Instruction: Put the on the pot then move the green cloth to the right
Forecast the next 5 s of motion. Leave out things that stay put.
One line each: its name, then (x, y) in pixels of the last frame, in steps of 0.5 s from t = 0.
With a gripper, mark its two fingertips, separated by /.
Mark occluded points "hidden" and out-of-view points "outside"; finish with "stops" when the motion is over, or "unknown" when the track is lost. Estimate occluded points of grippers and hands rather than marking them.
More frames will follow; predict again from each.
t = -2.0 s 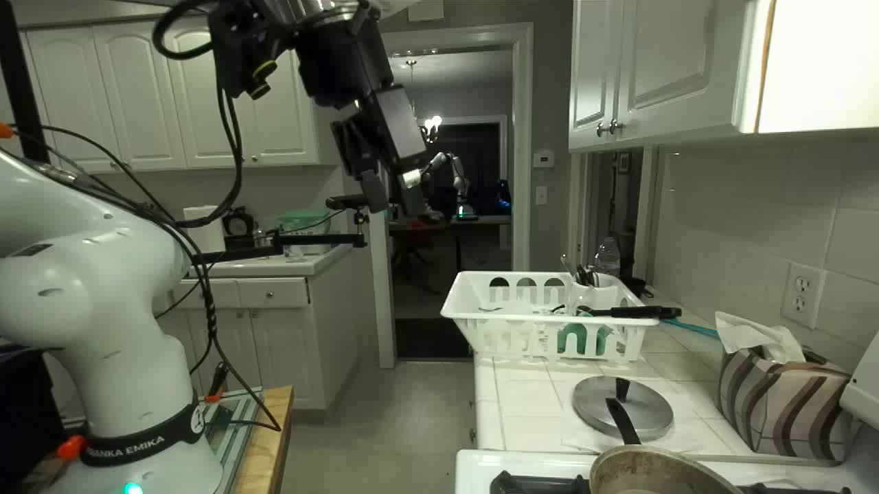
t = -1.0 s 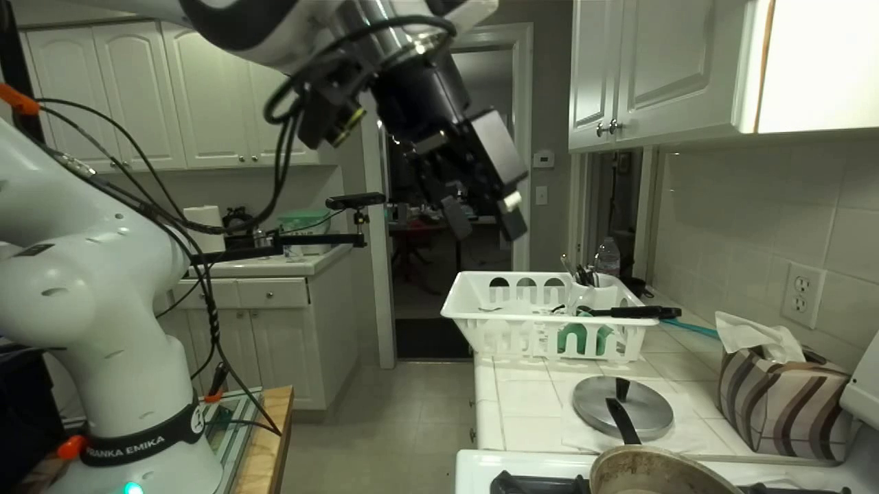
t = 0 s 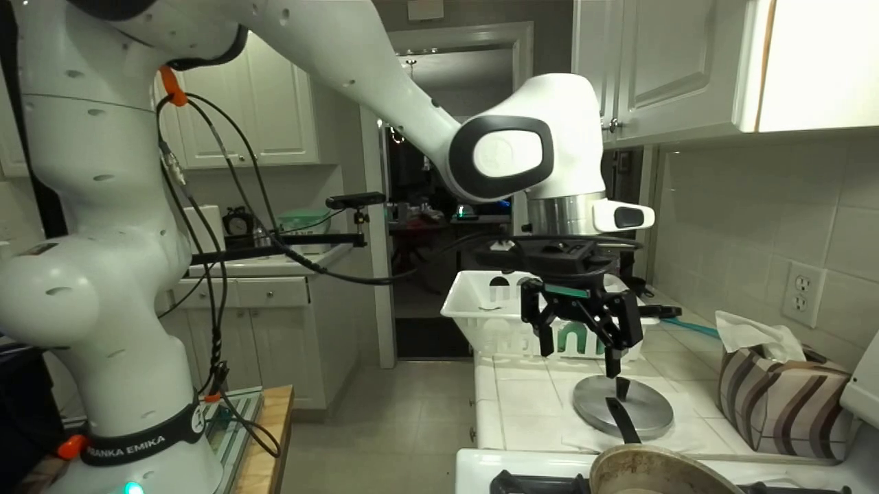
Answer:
metal lid with black knob: (622, 406) (622, 406) (622, 406) (622, 406) (622, 406) (622, 406) (622, 406) (621, 398) (618, 375) (623, 372) (637, 395)
gripper: (611, 375)/(550, 355) (620, 380)/(561, 362) (635, 387)/(574, 369) (659, 380)/(597, 369) (651, 395)/(593, 381) (654, 404)/(600, 390) (641, 391)/(602, 382) (631, 392)/(616, 388) (627, 363)/(613, 361) (617, 356)/(602, 354) (631, 362)/(614, 359)

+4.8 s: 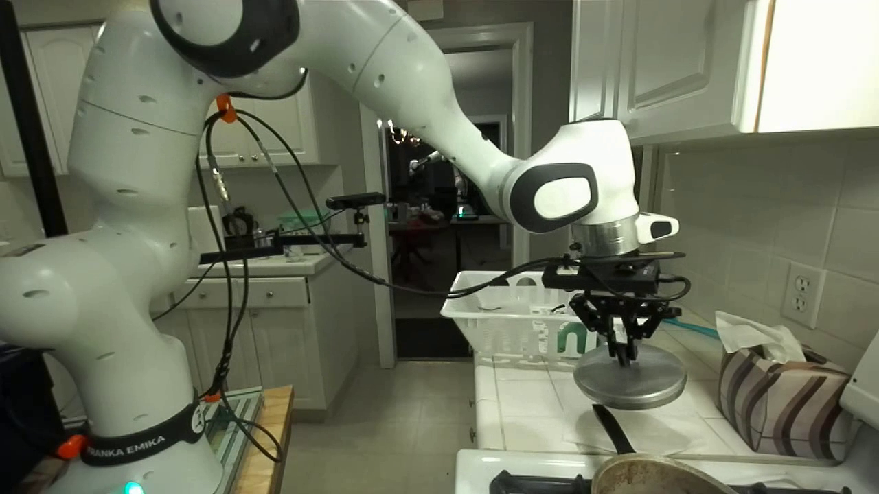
metal lid with black knob: (629, 375) (648, 425) (664, 468) (661, 468) (658, 468) (660, 469) (668, 472) (673, 478) (677, 484) stops
gripper: (632, 357)/(616, 354) (612, 397)/(596, 390) (672, 460)/(654, 441) (665, 419)/(648, 400) (662, 463)/(647, 440) (681, 470)/(663, 450) (679, 471)/(662, 452) (706, 487)/(686, 469) (693, 482)/(674, 465) (699, 486)/(669, 459) (675, 418)/(616, 384)

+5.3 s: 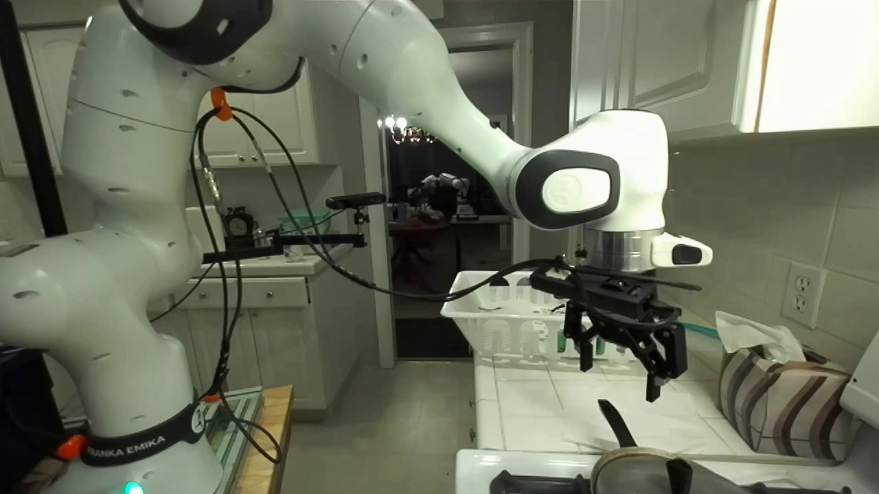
metal lid with black knob: (676, 487) (676, 487) (676, 487) (675, 487) (672, 487) (671, 487) (665, 487) (640, 481) (612, 474) (584, 467) (570, 480)
pot with black handle: (662, 482) (662, 482) (662, 482) (661, 482) (659, 482) (659, 482) (656, 482) (634, 481) (610, 481) (585, 480) (573, 485)
gripper: (652, 399)/(590, 371) (634, 420)/(566, 396) (625, 429)/(557, 408) (649, 446)/(580, 426) (654, 448)/(588, 430) (646, 457)/(600, 444) (640, 454)/(623, 449) (641, 452)/(624, 447) (615, 434)/(599, 429) (598, 440)/(582, 434) (599, 454)/(581, 446)

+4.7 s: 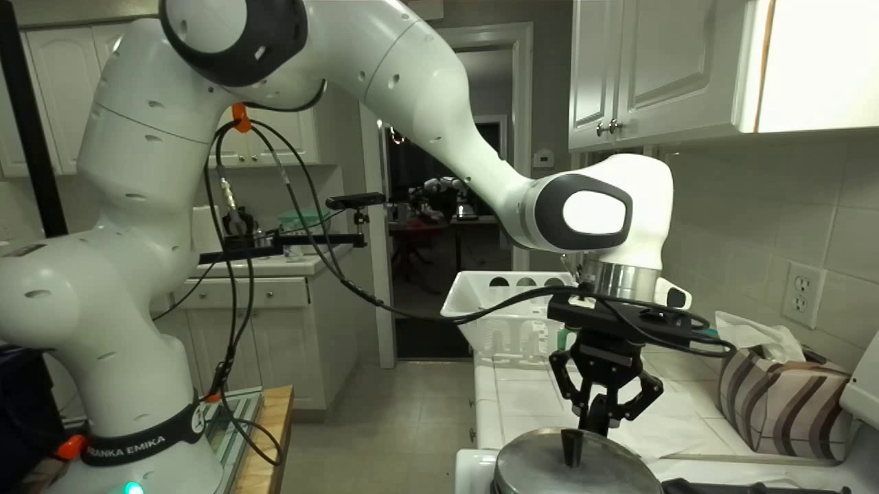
metal lid with black knob: (577, 471) (565, 487) (575, 491) stops
gripper: (602, 443)/(584, 436) (600, 466)/(582, 459) (607, 476)/(587, 469) (604, 476)/(585, 470) (619, 478)/(567, 461) (623, 400)/(557, 389) (639, 309)/(584, 314) (619, 285)/(572, 291) (619, 287)/(572, 293) (625, 293)/(580, 298) (617, 295)/(574, 300)

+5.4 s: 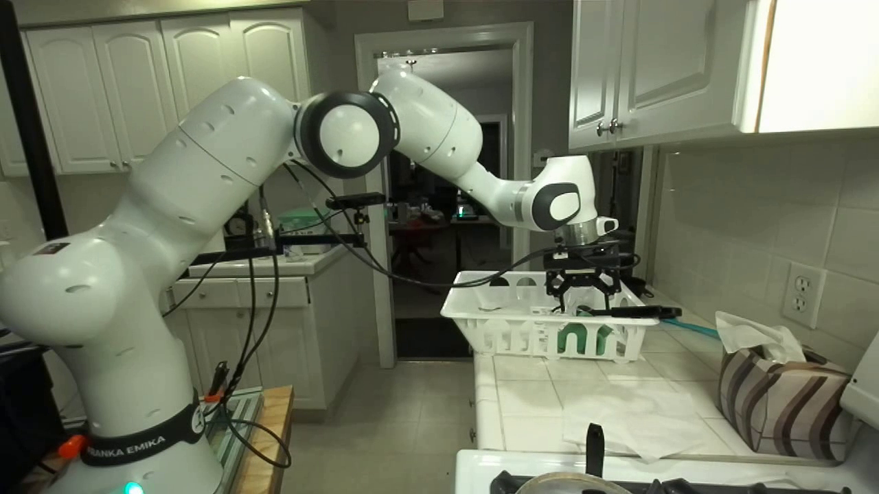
green cloth: (582, 333) (582, 333) (582, 333) (577, 319) (572, 296) (575, 271) (599, 296) (624, 324) (641, 360) (610, 378) (613, 384)
gripper: (607, 308)/(566, 309) (600, 319)/(571, 318) (591, 321)/(585, 321) (586, 290)/(584, 290) (583, 269)/(582, 270) (585, 242)/(584, 243) (557, 273)/(555, 274) (609, 296)/(607, 296) (660, 315)/(657, 315) (619, 339)/(617, 339) (636, 356)/(634, 355)

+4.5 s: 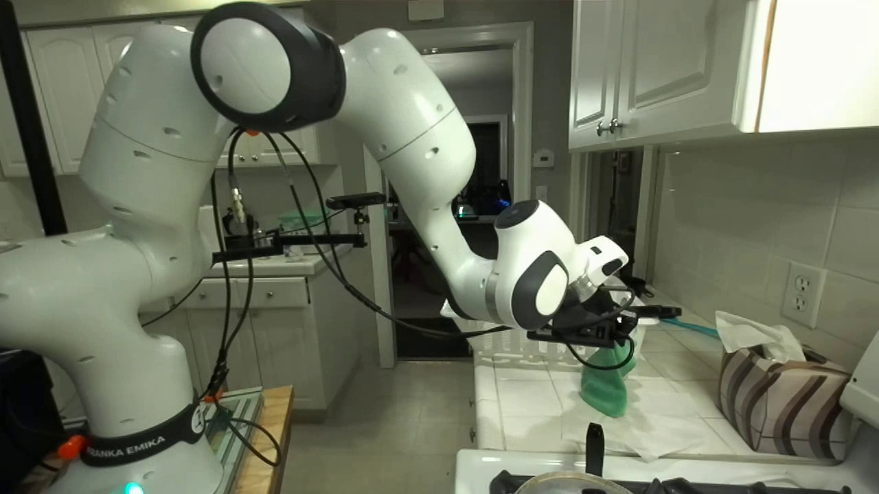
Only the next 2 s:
gripper: (619, 340)/(618, 340) (637, 357)/(635, 357) (636, 362)/(620, 358) (626, 352)/(588, 343) (616, 343)/(574, 333)

